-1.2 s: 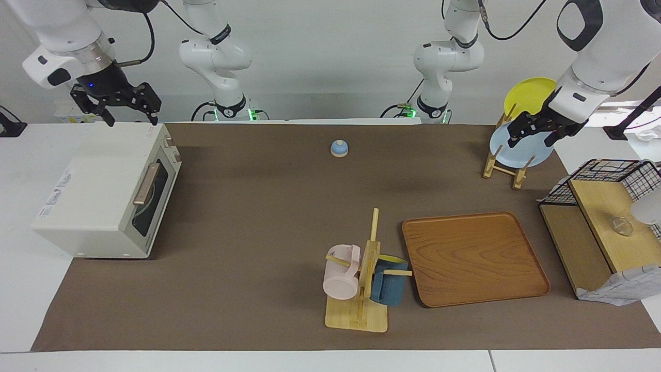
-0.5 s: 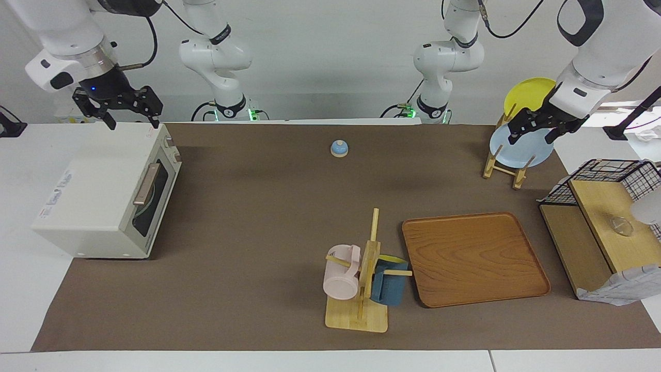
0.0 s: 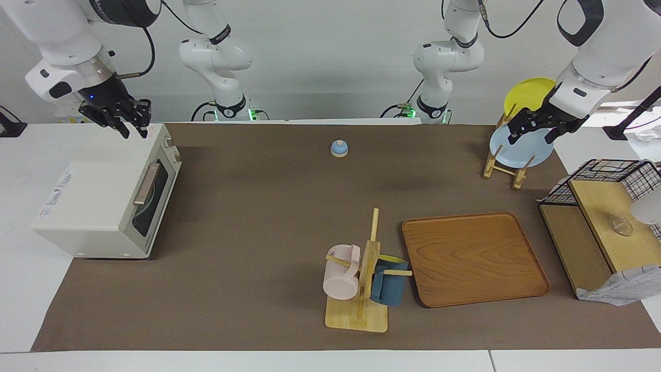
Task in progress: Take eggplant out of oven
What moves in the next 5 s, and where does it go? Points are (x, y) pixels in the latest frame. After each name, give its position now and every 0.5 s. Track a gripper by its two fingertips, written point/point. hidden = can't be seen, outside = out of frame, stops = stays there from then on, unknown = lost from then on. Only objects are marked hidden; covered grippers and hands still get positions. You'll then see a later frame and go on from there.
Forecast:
toaster oven door: (154, 198) (154, 198) (156, 199) (173, 203) (186, 212) stops
pale green plate: hidden hidden hidden (143, 200) (143, 200) (145, 202) (148, 205) (170, 208) (253, 208) (333, 205) (349, 204)
dark purple eggplant: hidden hidden hidden hidden (155, 204) (154, 205) (153, 207) (171, 210) (247, 208) (323, 206) (340, 205)
robot's left gripper: (513, 141)/(548, 140) (513, 141)/(548, 140) (513, 141)/(548, 140) (513, 141)/(548, 140) (513, 141)/(548, 140) (513, 141)/(548, 140) (513, 141)/(548, 140) (513, 141)/(548, 140) (513, 141)/(548, 140) (520, 140)/(554, 138) (467, 149)/(499, 150)
robot's right gripper: (127, 136)/(145, 136) (152, 178)/(153, 178) (146, 184)/(147, 184) (186, 201)/(186, 201) (218, 232)/(219, 232) (189, 206)/(206, 208) (176, 206)/(191, 207) (188, 204)/(189, 204) (296, 201)/(296, 201) (365, 211)/(366, 211) (336, 210)/(349, 213)

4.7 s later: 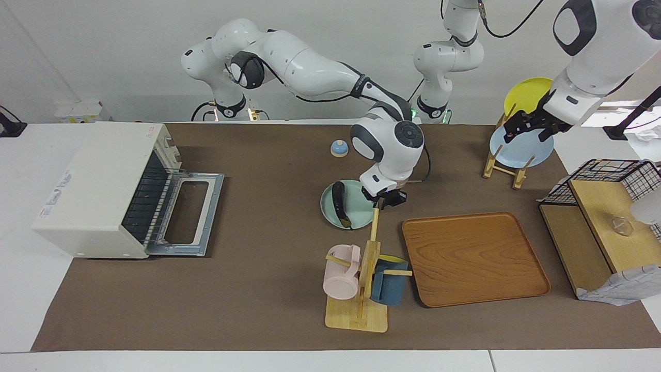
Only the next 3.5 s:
toaster oven door: (187, 213) (187, 213) (187, 213) (185, 210) (160, 200) (154, 198) stops
dark purple eggplant: (340, 205) (340, 205) (340, 205) (343, 206) (373, 213) (445, 240) (479, 256) (480, 256)
robot's left gripper: (507, 140)/(540, 138) (409, 165)/(439, 165) (332, 197)/(359, 195) (335, 206)/(350, 204) (358, 207)/(367, 205) (444, 237)/(454, 236) (468, 252)/(486, 251) (489, 193)/(522, 190)
robot's right gripper: (374, 207)/(381, 209) (269, 221)/(280, 223) (222, 218)/(222, 218) (215, 214)/(215, 214) (162, 188)/(164, 188) (119, 139)/(147, 140) (108, 122)/(147, 124) (114, 125)/(153, 126)

